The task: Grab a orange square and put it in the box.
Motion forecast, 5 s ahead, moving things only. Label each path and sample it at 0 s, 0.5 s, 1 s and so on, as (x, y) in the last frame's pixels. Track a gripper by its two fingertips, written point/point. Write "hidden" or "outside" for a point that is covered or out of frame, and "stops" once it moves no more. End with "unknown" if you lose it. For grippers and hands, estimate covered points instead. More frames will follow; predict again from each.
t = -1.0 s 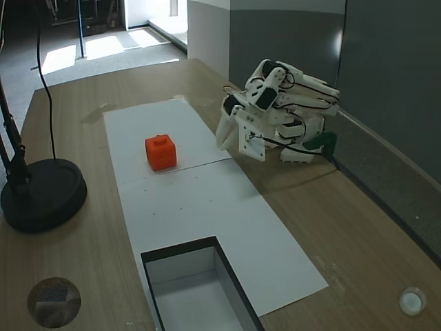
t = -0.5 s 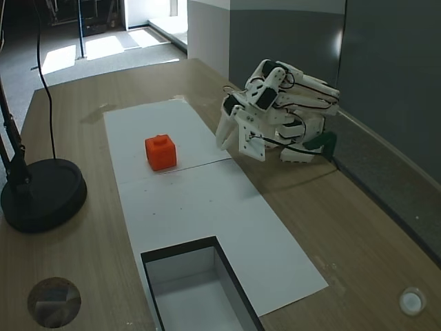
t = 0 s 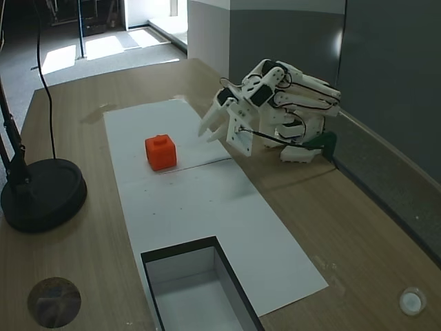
orange cube: (161, 152) (161, 152) (161, 152) (152, 139) (143, 125) (148, 131) (173, 166) (185, 195) (197, 224) (206, 254) (211, 284)
white robot gripper: (199, 135)/(208, 141) (173, 82)/(199, 116) (141, 135)/(179, 143) (136, 124)/(171, 132) (131, 113)/(162, 122) (143, 119)/(171, 129) (175, 151)/(200, 162) (188, 183)/(208, 190) (201, 215)/(217, 219) (199, 222)/(211, 223) (177, 189)/(185, 191)

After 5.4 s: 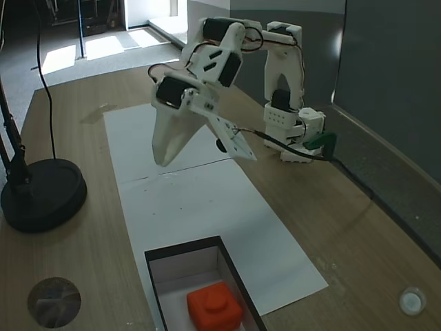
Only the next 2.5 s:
white robot gripper: (159, 163)/(164, 165) (232, 13)/(232, 18) (255, 34)/(255, 39) (236, 40)/(235, 46) (193, 102)/(193, 108) (198, 139)/(201, 143)

